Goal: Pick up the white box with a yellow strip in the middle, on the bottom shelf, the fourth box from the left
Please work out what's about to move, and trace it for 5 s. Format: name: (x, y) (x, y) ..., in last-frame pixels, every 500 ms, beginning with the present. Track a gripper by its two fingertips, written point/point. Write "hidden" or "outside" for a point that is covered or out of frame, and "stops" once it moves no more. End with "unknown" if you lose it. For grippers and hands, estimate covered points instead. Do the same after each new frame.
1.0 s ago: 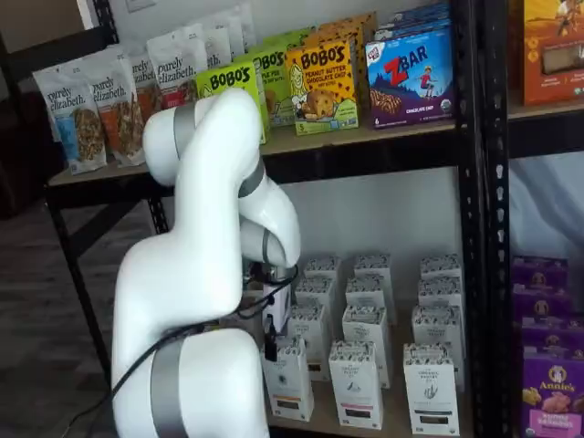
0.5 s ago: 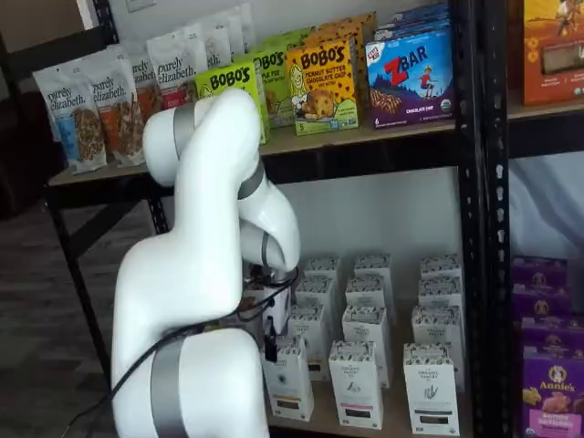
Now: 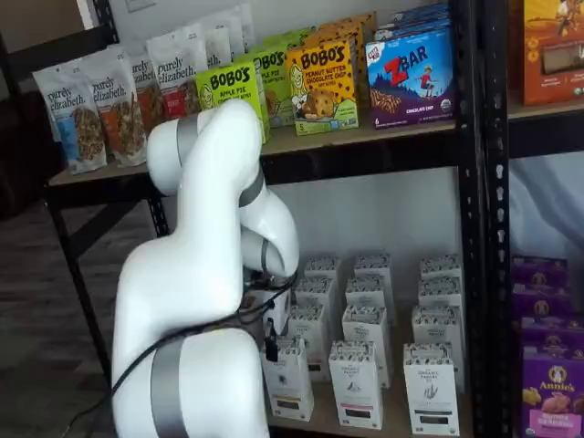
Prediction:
gripper: (272, 351)/(281, 326) (277, 349)/(285, 325) (281, 347)/(290, 323) (282, 351)/(291, 328) (284, 356)/(293, 332) (285, 359)/(293, 336) (284, 359)/(291, 340) (284, 360)/(291, 341) (284, 360)/(290, 342) (284, 359)/(289, 345) (281, 363)/(286, 350)

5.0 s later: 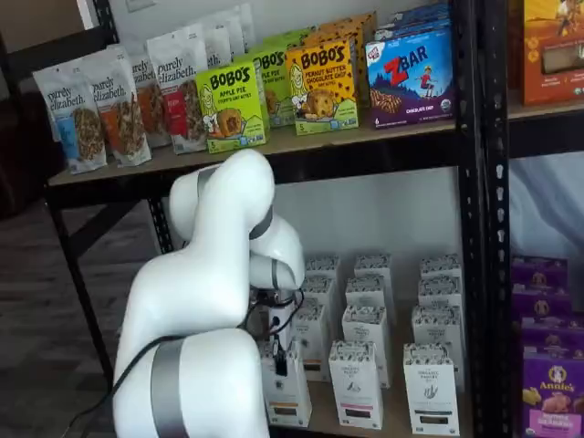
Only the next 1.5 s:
white box with yellow strip: (285, 384) (279, 395) (276, 401) (273, 401)
gripper: (281, 363)/(286, 350) (276, 373)/(282, 358) (273, 375)/(278, 359) (269, 374)/(275, 357)

